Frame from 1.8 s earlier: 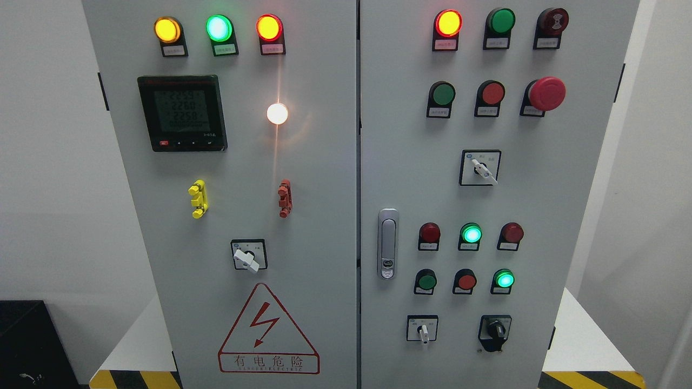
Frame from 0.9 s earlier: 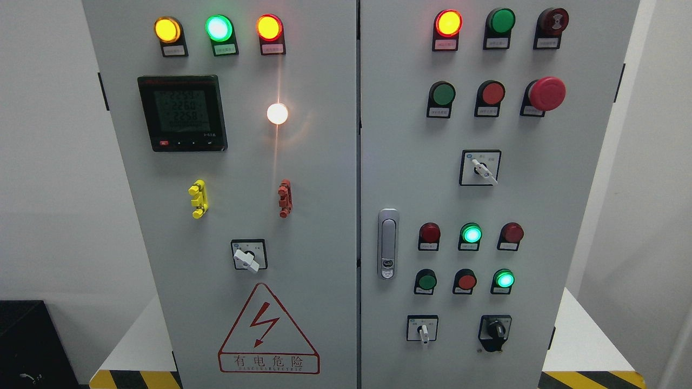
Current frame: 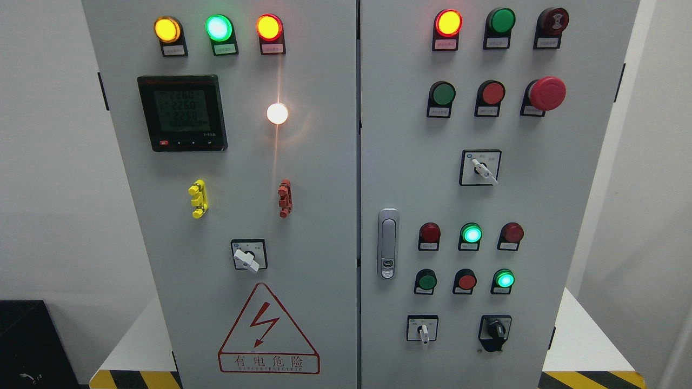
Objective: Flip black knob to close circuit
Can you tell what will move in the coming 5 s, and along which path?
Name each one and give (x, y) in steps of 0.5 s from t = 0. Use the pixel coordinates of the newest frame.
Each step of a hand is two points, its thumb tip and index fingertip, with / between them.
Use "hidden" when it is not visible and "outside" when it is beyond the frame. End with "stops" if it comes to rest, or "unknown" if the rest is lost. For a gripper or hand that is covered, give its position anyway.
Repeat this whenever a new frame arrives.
grey robot hand: outside outside outside outside outside outside outside (475, 379)/(516, 381) (477, 366)/(516, 379) (480, 351)/(517, 375) (485, 346)/(522, 372)

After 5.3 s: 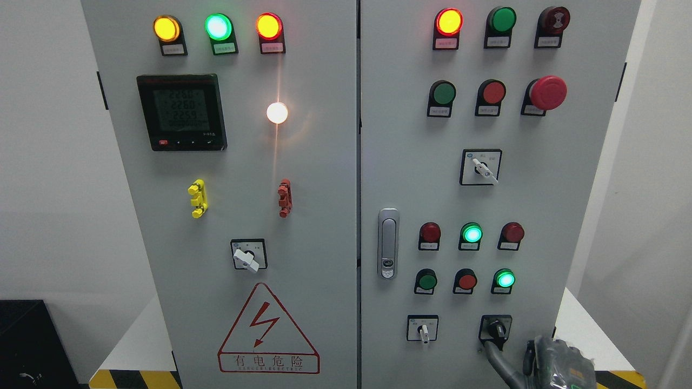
grey robot hand: (488, 344)/(527, 371) (495, 345)/(534, 371) (500, 346)/(539, 372) (503, 347)/(541, 373) (499, 346)/(537, 372) (495, 345)/(534, 372) (490, 352)/(527, 377) (484, 364)/(519, 385) (478, 384)/(502, 388) (486, 388)/(496, 381) (493, 388)/(500, 374)

